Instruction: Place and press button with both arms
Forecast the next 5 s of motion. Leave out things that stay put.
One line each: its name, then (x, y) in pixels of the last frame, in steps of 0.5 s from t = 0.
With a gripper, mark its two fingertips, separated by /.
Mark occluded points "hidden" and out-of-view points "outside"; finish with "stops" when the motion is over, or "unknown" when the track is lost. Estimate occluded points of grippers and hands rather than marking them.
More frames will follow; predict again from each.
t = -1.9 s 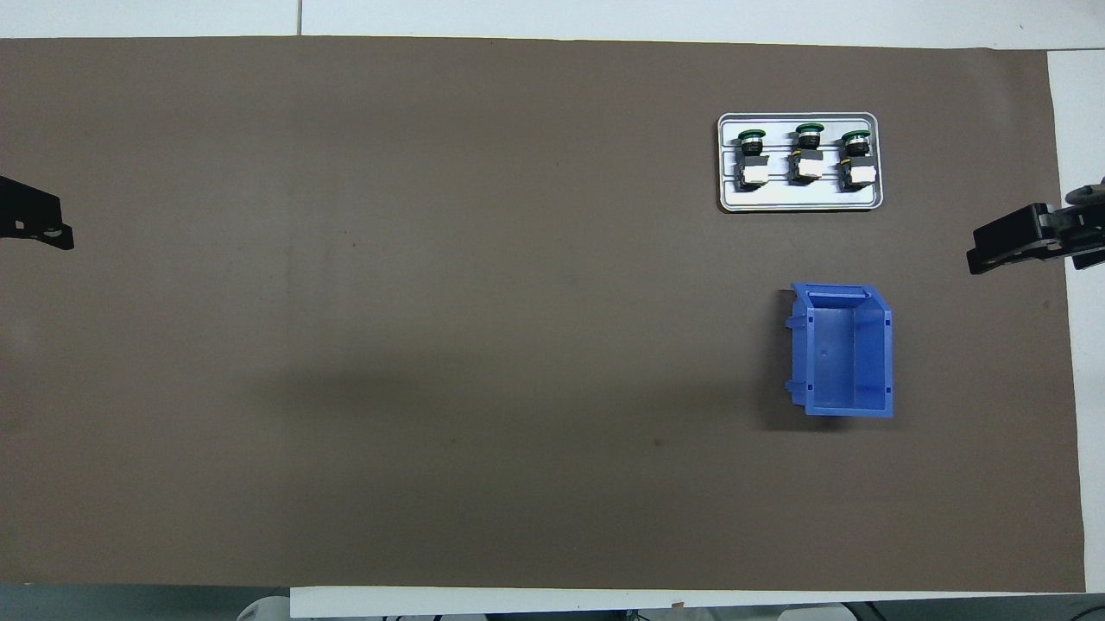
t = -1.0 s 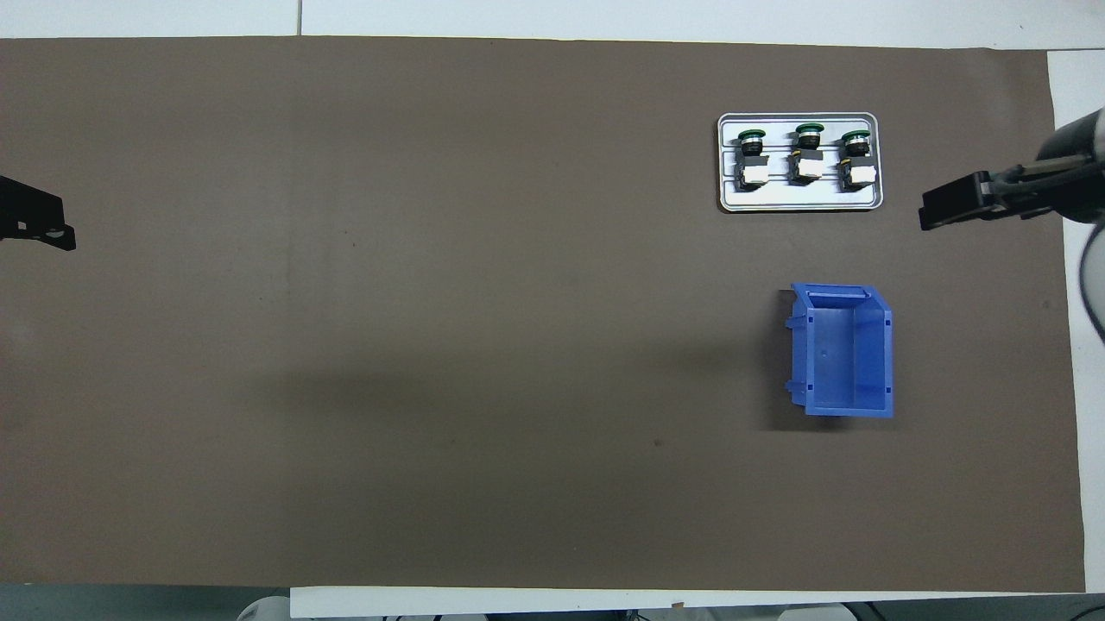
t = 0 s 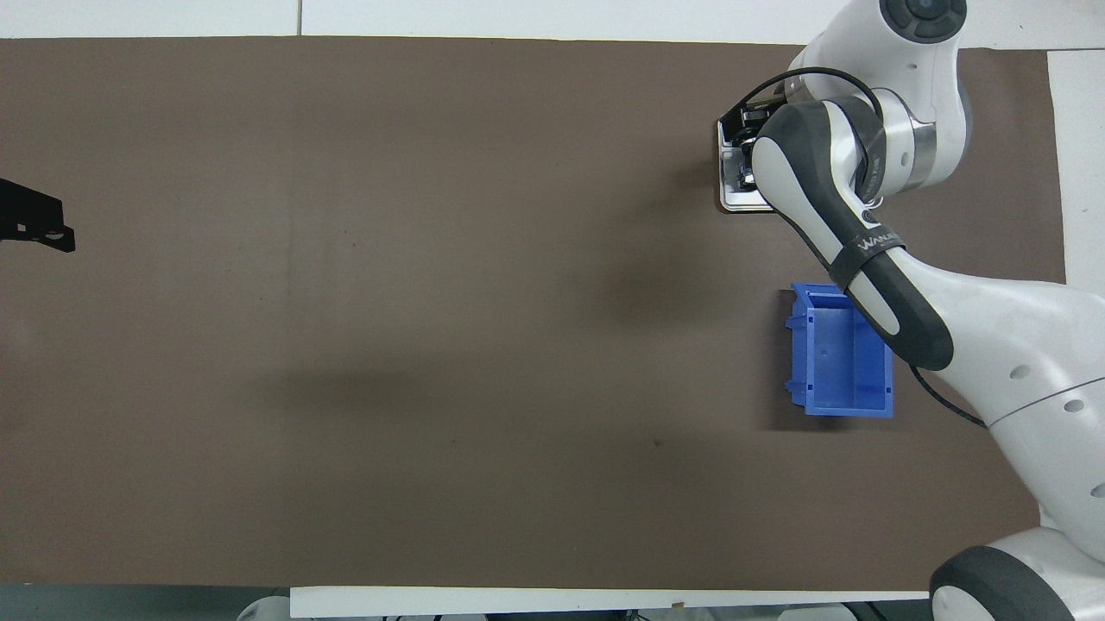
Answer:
green push button: (751, 159) (751, 159) (751, 159) (760, 152) hidden hidden hidden hidden hidden (492, 310) (492, 310)
robot's left gripper: (59, 240)/outside (58, 240)/outside (55, 237)/outside (59, 239)/outside (58, 239)/outside (58, 239)/outside (58, 240)/outside (57, 240)/outside (59, 242)/outside (60, 237)/outside (182, 241)/(101, 296)
robot's right gripper: (800, 127)/(739, 137) (782, 146)/(730, 155) (775, 160)/(734, 167) (782, 164)/(756, 168) (641, 228)/(613, 223) (545, 291)/(527, 269) (516, 312)/(509, 287) (490, 326)/(487, 301) (506, 327)/(495, 269) (692, 266)/(637, 217) (942, 236)/(851, 220)

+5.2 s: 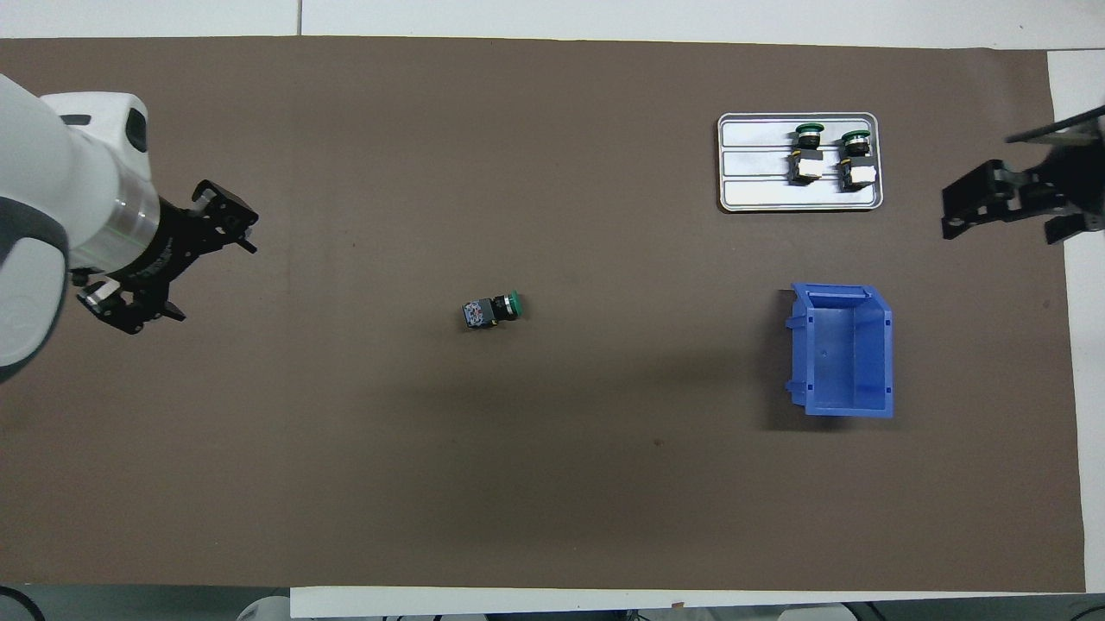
green push button: (492, 310) (492, 310) (492, 310) (492, 310) (492, 310) (492, 310) (491, 310) (474, 295) (443, 264) stops
robot's left gripper: (240, 246)/(173, 307) (376, 241)/(348, 309) (452, 240)/(445, 306) (476, 264)/(476, 325) (496, 277)/(498, 335) (496, 283)/(500, 329) (498, 296)/(500, 318) (482, 276)/(484, 297) (454, 252)/(456, 275) (455, 254)/(456, 277) (447, 249)/(449, 272)
robot's right gripper: (1047, 232)/(949, 228) outside/(1032, 259) outside/(1028, 290) stops

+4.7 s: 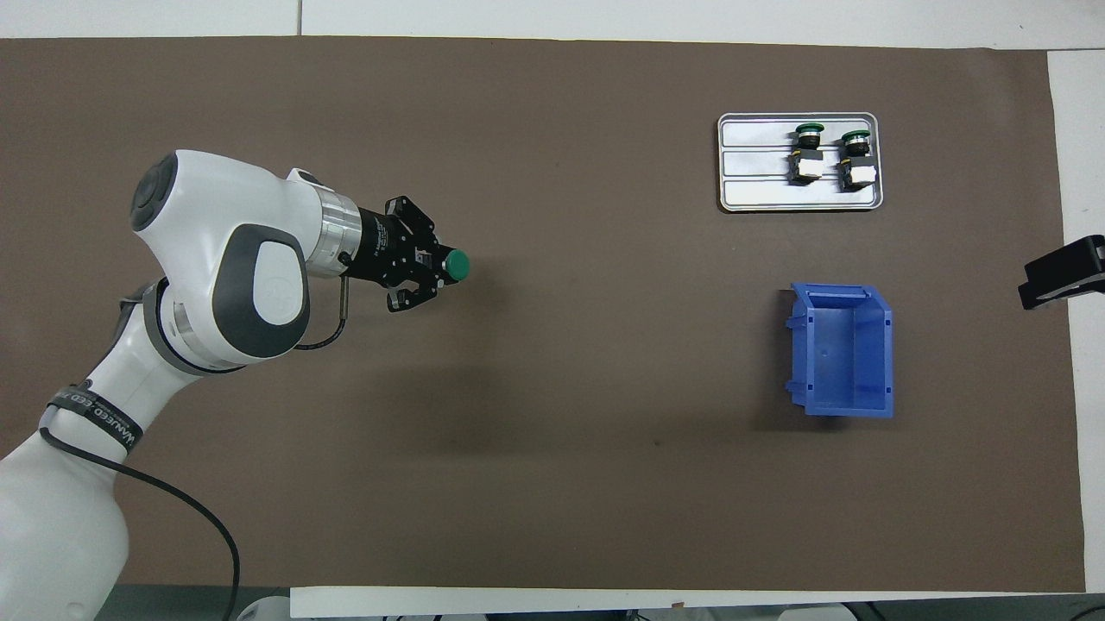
robot's left gripper: (448, 252)/(450, 276) (450, 246)/(454, 270) (435, 249)/(441, 272) (441, 255)/(447, 277) (444, 251)/(451, 272) (451, 252)/(459, 273) (453, 252)/(460, 273) (453, 254)/(460, 274) (457, 256)/(464, 277) (451, 252)/(459, 276) (426, 233)/(448, 289)

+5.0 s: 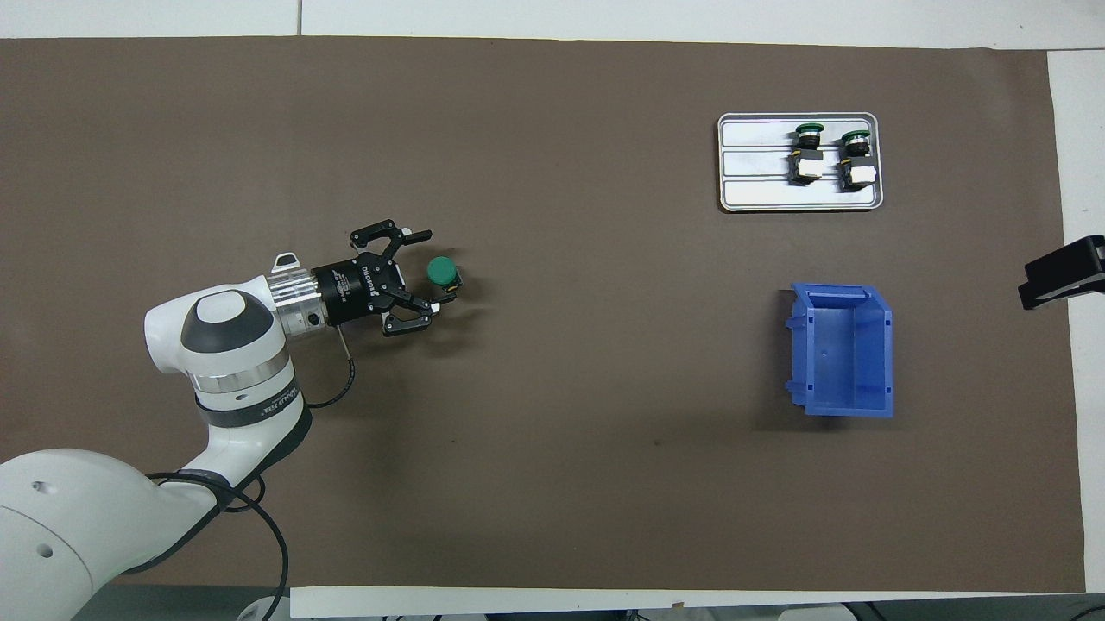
robot's left gripper: (426, 233)/(448, 289) (406, 214)/(433, 274) (397, 216)/(420, 280) (390, 221)/(401, 290) (381, 222)/(374, 293) (368, 223)/(334, 284) (386, 247)/(352, 276) (412, 257)/(399, 264) (430, 262)/(430, 262) (438, 263)/(437, 263) (446, 264)/(445, 264)

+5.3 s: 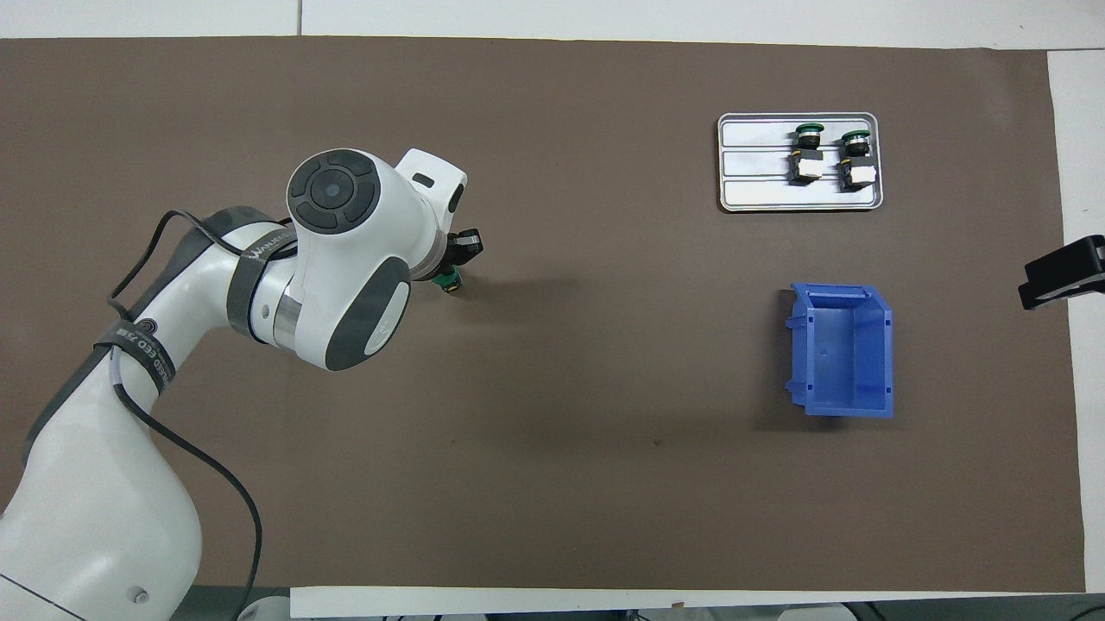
robot's left gripper: (446, 265)/(445, 265) (438, 259)/(432, 261) (412, 224)/(365, 245) (292, 215)/(219, 239) (155, 248)/(70, 261) (97, 268)/outside stops
robot's right gripper: outside/(1030, 297) outside/(1030, 297) outside/(1030, 297) outside/(1030, 297) (1058, 247)/(961, 251) (703, 212)/(615, 206) (495, 243)/(423, 241) (481, 250)/(416, 260) (476, 268)/(416, 283) (473, 272)/(436, 282) (510, 240)/(487, 245)

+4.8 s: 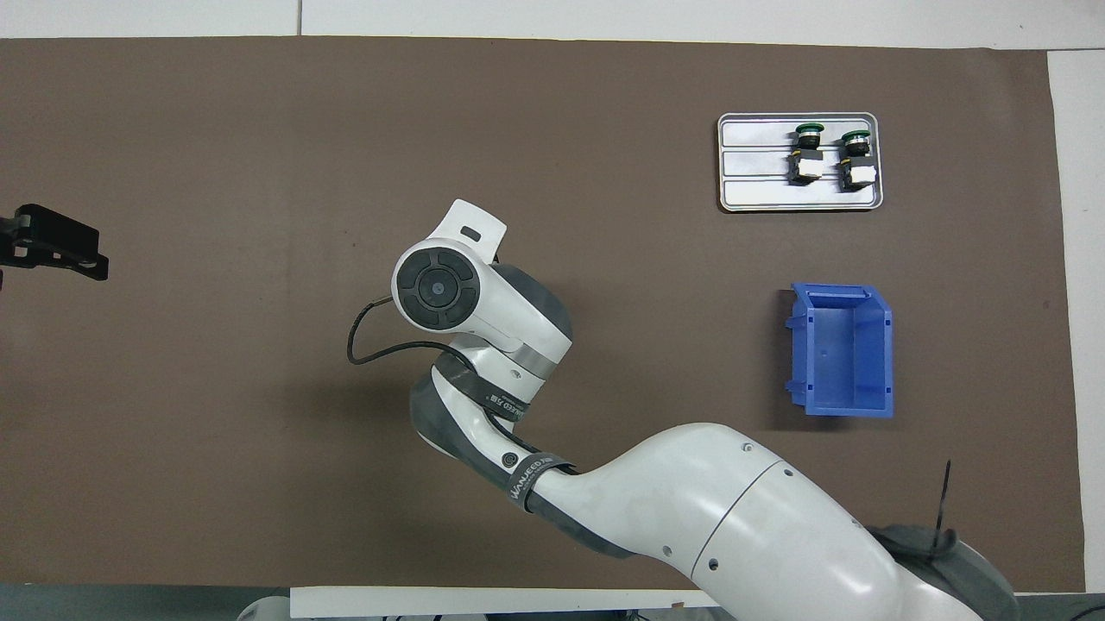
green push button: hidden hidden hidden (867, 288) (859, 302) (851, 314) (841, 314) stops
robot's right gripper: (470, 270)/(448, 277) (646, 210)/(619, 212) (826, 267)/(798, 271) (869, 300)/(843, 300) (864, 309)/(839, 310) (855, 321)/(831, 321) (866, 310)/(830, 312) (929, 284)/(873, 286) outside/(1053, 281) outside/(1078, 267) outside/(1060, 266)

